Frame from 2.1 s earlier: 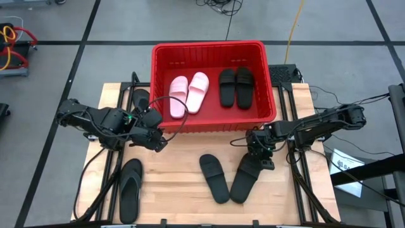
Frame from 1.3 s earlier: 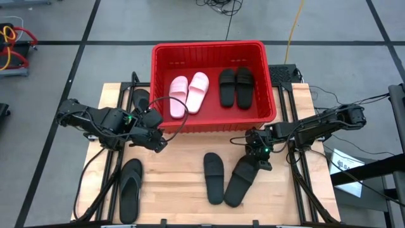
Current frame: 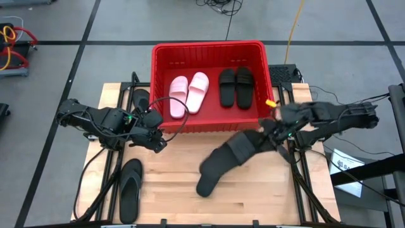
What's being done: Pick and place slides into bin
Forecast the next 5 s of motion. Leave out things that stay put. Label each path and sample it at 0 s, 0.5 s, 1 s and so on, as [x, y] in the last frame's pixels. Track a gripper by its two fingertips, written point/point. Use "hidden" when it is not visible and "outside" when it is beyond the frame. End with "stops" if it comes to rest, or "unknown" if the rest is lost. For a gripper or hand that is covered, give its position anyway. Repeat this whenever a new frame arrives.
large black slide: [232, 154] [221, 111] [212, 91] [203, 86] [197, 87] [191, 89] [187, 90] [187, 86] stops
robot's left gripper: [160, 124]/[164, 130] [161, 120]/[165, 125] [157, 117]/[161, 122] [151, 109]/[155, 114] [149, 102]/[154, 107] [163, 94]/[166, 101] [172, 88]/[174, 95] [176, 82]/[177, 89] [178, 77]/[179, 84] [176, 73]/[178, 80] [178, 78]/[178, 79]
robot's right gripper: [254, 153]/[254, 153] [241, 115]/[241, 115] [229, 93]/[229, 93] [217, 84]/[217, 84] [207, 94]/[207, 94] [202, 94]/[202, 94] [200, 88]/[200, 88] stops

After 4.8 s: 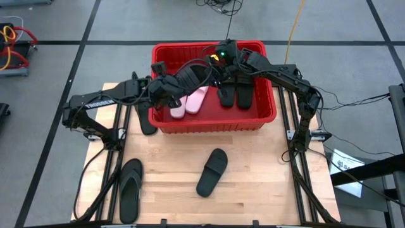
large black slide: [187, 82] [186, 84] [186, 84] [186, 84] [185, 86] [183, 91] [181, 89] [179, 83] [179, 82] [174, 85] [175, 90]
robot's left gripper: [177, 77]/[178, 79] [178, 79]/[178, 79] [178, 79]/[178, 79] [179, 80]/[179, 80] [179, 80]/[179, 80] [178, 81]/[178, 81] [175, 78]/[175, 78] [169, 71]/[169, 71] [172, 73]/[172, 73] [164, 78]/[164, 78] [169, 88]/[169, 88]
robot's right gripper: [199, 85]/[199, 85] [199, 86]/[199, 85] [199, 86]/[199, 85] [199, 86]/[199, 85] [200, 87]/[198, 83] [201, 83]/[200, 77] [208, 72]/[207, 66] [215, 62]/[215, 56] [216, 60]/[217, 54] [219, 57]/[220, 51] [219, 57]/[220, 51]

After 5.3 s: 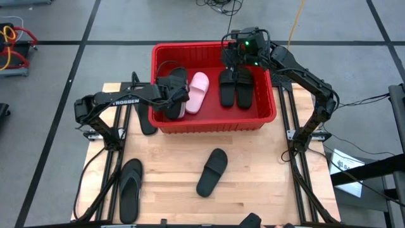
large black slide: [175, 93] [175, 93] [175, 94] [182, 90] [185, 90] [181, 93] [178, 94] [178, 95] [177, 94] stops
robot's left gripper: [167, 89]/[167, 89] [167, 89]/[167, 89] [167, 89]/[168, 89] [172, 84]/[173, 84] [177, 86]/[177, 86] [169, 86]/[169, 86] [170, 88]/[170, 88] [169, 89]/[171, 89] [168, 90]/[172, 91] [169, 93]/[173, 94] [186, 78]/[190, 79]

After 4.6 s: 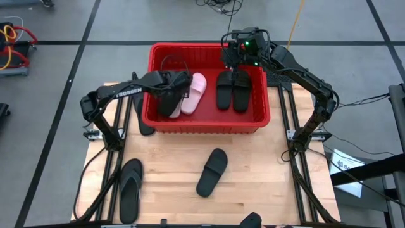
robot's left gripper: [170, 90]/[175, 91] [189, 80]/[193, 81] [192, 89]/[196, 91] [184, 82]/[187, 84] [181, 78]/[185, 79] [174, 73]/[178, 76] [162, 90]/[166, 93] [160, 100]/[164, 103] [160, 106]/[163, 110] [163, 119]/[166, 123] [167, 129]/[170, 134]
robot's right gripper: [219, 57]/[220, 52] [219, 57]/[220, 52] [219, 57]/[220, 51] [219, 57]/[220, 51] [219, 57]/[220, 51] [222, 57]/[223, 51] [230, 72]/[231, 66] [230, 96]/[229, 91] [235, 132]/[234, 127] [241, 165]/[239, 160] [236, 177]/[234, 172]

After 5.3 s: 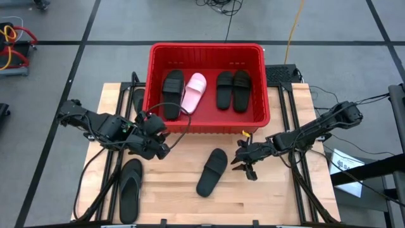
robot's left gripper: [167, 129]/[170, 134] [167, 129]/[170, 134] [168, 129]/[171, 134] [168, 129]/[171, 134] [168, 130]/[171, 134] [168, 130]/[171, 135] [168, 130]/[171, 135] [169, 131]/[171, 135] [169, 131]/[171, 135] [169, 131]/[171, 135] [177, 141]/[178, 146]
robot's right gripper: [232, 170]/[231, 166] [231, 170]/[230, 165] [224, 168]/[223, 164] [225, 167]/[224, 162] [225, 166]/[224, 162] [225, 167]/[224, 163] [225, 167]/[224, 163] [221, 173]/[220, 169] [219, 170]/[219, 167] stops

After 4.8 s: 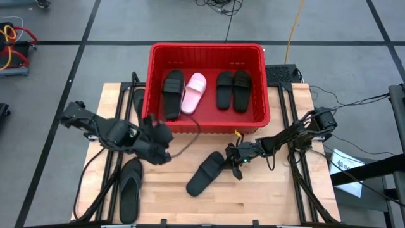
large black slide: [205, 174] [205, 174] [206, 174] [206, 173] [206, 172] [206, 171] [205, 170] [203, 174] [200, 178] [196, 166] [193, 125]
robot's left gripper: [172, 133]/[173, 138] [185, 151]/[185, 156] [196, 163]/[195, 168] [202, 164]/[201, 169] [204, 161]/[203, 165] [207, 159]/[206, 163] [206, 163]/[206, 163] [205, 164]/[205, 164] [199, 165]/[199, 165] [196, 157]/[196, 157] [187, 109]/[187, 109]
robot's right gripper: [219, 168]/[219, 168] [219, 169]/[219, 169] [219, 169]/[219, 169] [219, 169]/[219, 169] [219, 169]/[219, 169] [219, 169]/[219, 169] [220, 170]/[219, 169] [223, 175]/[221, 170] [227, 172]/[224, 166] [236, 167]/[232, 161] [240, 158]/[236, 151]

